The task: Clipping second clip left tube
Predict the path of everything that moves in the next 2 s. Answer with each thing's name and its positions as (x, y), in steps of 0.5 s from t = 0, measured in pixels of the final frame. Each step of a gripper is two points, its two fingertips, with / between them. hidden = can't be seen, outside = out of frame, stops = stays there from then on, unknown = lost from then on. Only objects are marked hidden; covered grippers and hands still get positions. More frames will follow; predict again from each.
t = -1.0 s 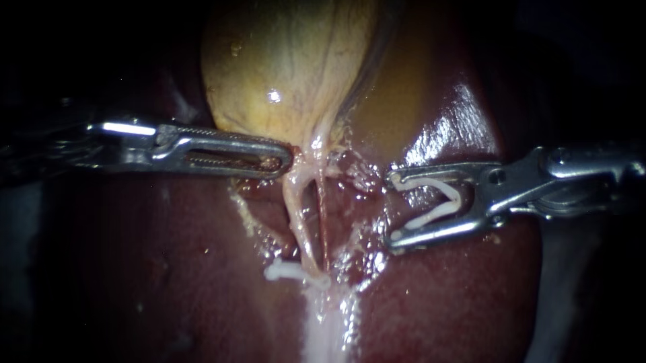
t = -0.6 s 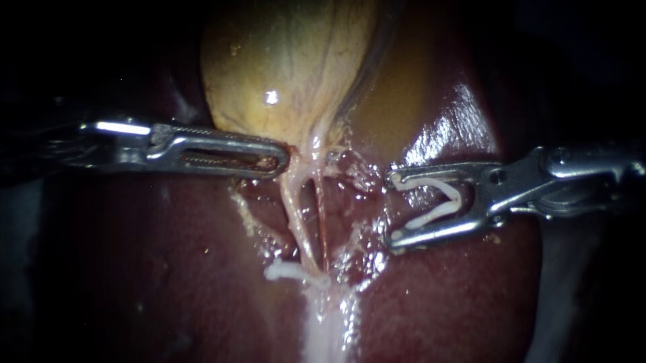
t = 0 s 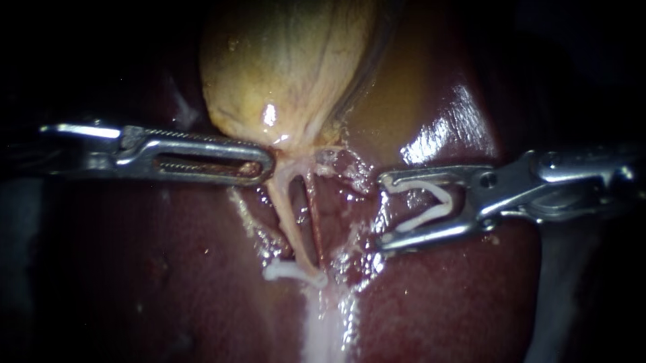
white surgical clip: (420, 206) (346, 243) (315, 256) (295, 272) (287, 270)
right gripper: (382, 178)/(380, 246) (313, 216)/(305, 281) (286, 228)/(274, 289) (267, 246)/(255, 302) (255, 261)/(250, 285)

